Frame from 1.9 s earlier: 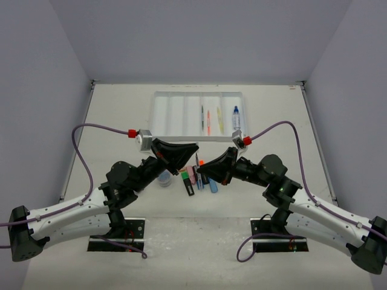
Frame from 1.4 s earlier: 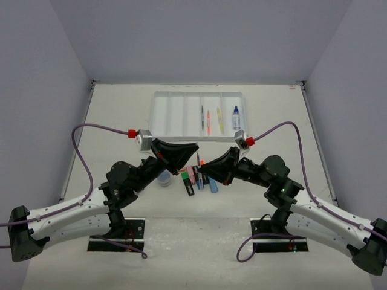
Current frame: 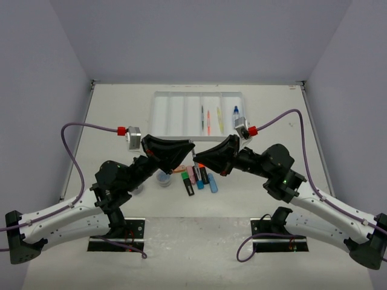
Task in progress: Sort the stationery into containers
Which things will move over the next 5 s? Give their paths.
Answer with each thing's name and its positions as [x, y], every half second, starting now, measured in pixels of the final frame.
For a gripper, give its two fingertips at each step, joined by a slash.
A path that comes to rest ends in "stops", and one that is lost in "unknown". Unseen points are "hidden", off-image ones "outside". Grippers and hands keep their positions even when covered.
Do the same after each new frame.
slim grey pen: [195, 160] [195, 161] [195, 162] [195, 163] [195, 163] [195, 160] [191, 149] [190, 132] [208, 108] [212, 119] [210, 119]
robot's left gripper: [192, 141]/[193, 143] [197, 145]/[197, 145] [198, 149]/[198, 149] [190, 133]/[197, 146] [201, 136]/[203, 139] [202, 139]/[203, 139] [192, 127]/[193, 127] [149, 123]/[172, 121] [120, 141]/[145, 140] [117, 150]/[142, 148] [122, 150]/[148, 150]
robot's right gripper: [194, 157]/[194, 156] [194, 157]/[194, 157] [184, 164]/[184, 163] [184, 165]/[185, 164] [184, 165]/[184, 163] [185, 162]/[186, 161] [176, 149]/[176, 148] [186, 129]/[187, 129] [211, 104]/[212, 104] [210, 112]/[221, 112] [209, 162]/[218, 160]

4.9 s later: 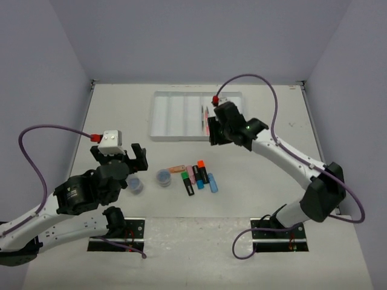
light blue correction tape: [212, 183] [212, 183] [213, 183] [198, 132] [194, 113] [198, 119] [199, 120] [199, 120] [199, 120] [199, 120] hidden
pink correction tape: [191, 175] [191, 175] [191, 175] [191, 175] [191, 175] [191, 175] [191, 175] [191, 175] [190, 173] [190, 171] [193, 129]
robot's left gripper: [119, 150]/[144, 149] [126, 151]/[152, 152] [124, 154]/[150, 155] [119, 153]/[144, 151] [117, 153]/[142, 150] [118, 153]/[143, 150] [113, 152]/[138, 148] [113, 152]/[138, 148] [114, 153]/[139, 149] [115, 153]/[139, 149] [118, 152]/[143, 150]
robot's right gripper: [211, 140]/[220, 138] [212, 184]/[220, 182] [212, 184]/[216, 183] [208, 139]/[212, 138] [191, 116]/[195, 116] [197, 124]/[205, 123] [194, 169]/[199, 167] [190, 176]/[194, 175] [186, 175]/[191, 173] [188, 174]/[192, 172] [191, 131]/[195, 130]

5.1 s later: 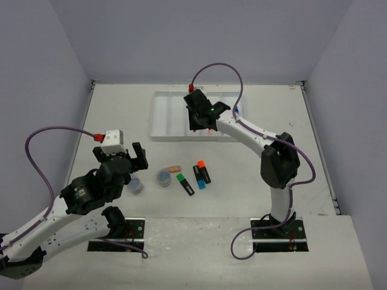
orange correction tape: [172, 170] [172, 170] [172, 170] [172, 170] [171, 169] [171, 167] [194, 103] [195, 123] stops
robot's right gripper: [192, 126]/[196, 126] [187, 122]/[199, 120] [175, 150]/[181, 145] [172, 168]/[177, 160] [170, 170]/[174, 163] [172, 163]/[173, 160] [192, 106]/[196, 105] [193, 120]/[202, 118] [208, 133]/[213, 132] [204, 175]/[209, 173] [203, 177]/[208, 175]

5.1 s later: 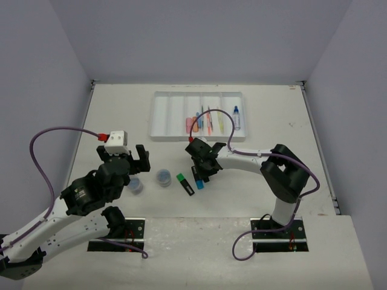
black highlighter with orange cap: [203, 171] [202, 158] [198, 151] [195, 148] [192, 146] [189, 144] hidden [179, 116] stops
black highlighter with blue cap: [197, 177] [197, 177] [197, 177] [197, 177] [197, 177] [197, 177] [197, 177] [197, 177] [198, 178] [200, 176] [203, 160]
robot's left gripper: [123, 152]/[147, 152] [153, 148]/[173, 148] [190, 148]/[204, 149] [181, 142]/[195, 143] [181, 139]/[195, 140] [186, 122]/[189, 122] [178, 93]/[181, 93] [171, 104]/[187, 105] [149, 85]/[172, 83] [162, 129]/[180, 128] [197, 146]/[205, 150]
robot's right gripper: [203, 177]/[207, 175] [201, 163]/[206, 161] [197, 158]/[201, 156] [193, 156]/[198, 154] [189, 154]/[192, 151] [185, 153]/[204, 147] [197, 160]/[217, 156] [197, 164]/[210, 161] [195, 175]/[204, 172] [200, 179]/[205, 177] [199, 158]/[204, 156]

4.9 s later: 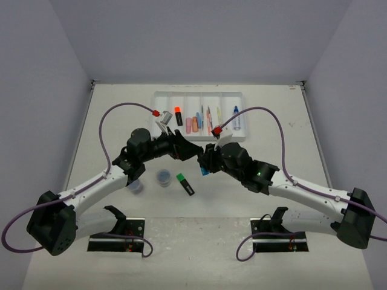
black highlighter with blue cap: [203, 161] [203, 157] [186, 122] [175, 117] stops
black highlighter with green cap: [186, 184] [186, 184] [186, 184] [186, 184] [186, 184] [190, 180] [200, 168] [208, 158] [186, 132] [170, 116] [171, 117]
robot's left gripper: [193, 145]/[202, 149] [203, 149]/[205, 149] [187, 113]/[187, 112] [170, 107]/[175, 107] [160, 105]/[180, 104] [148, 117]/[168, 115] [191, 141]/[201, 145] [208, 147]/[209, 148] [185, 99]/[186, 99] [169, 107]/[172, 107] [160, 103]/[179, 103]
robot's right gripper: [199, 159]/[204, 157] [200, 155]/[205, 153] [196, 160]/[215, 153] [195, 165]/[214, 158] [181, 182]/[194, 175] [186, 183]/[188, 182] [196, 162]/[200, 160] [206, 155]/[210, 154] [208, 153]/[229, 151] [211, 156]/[232, 154] [206, 160]/[226, 155]

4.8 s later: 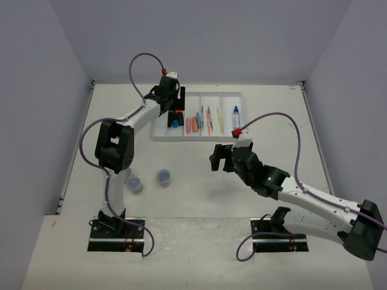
small clear jar of clips: [163, 178] [163, 178] [163, 178] [164, 178] [169, 152] [164, 116] [160, 107] stops
robot's left gripper: [164, 105]/[181, 106] [146, 115]/[168, 111] [148, 174]/[169, 173] [159, 175]/[171, 175] [162, 163]/[174, 164] [157, 96]/[168, 92] [153, 106]/[164, 102] [147, 101]/[164, 95] [120, 165]/[135, 149] [121, 175]/[135, 159] [118, 177]/[132, 161]
robot's right gripper: [211, 157]/[231, 154] [196, 169]/[216, 162] [209, 158]/[230, 154] [209, 161]/[230, 157] [209, 162]/[230, 157] [210, 161]/[231, 157] [207, 162]/[227, 157] [206, 161]/[226, 157] stops

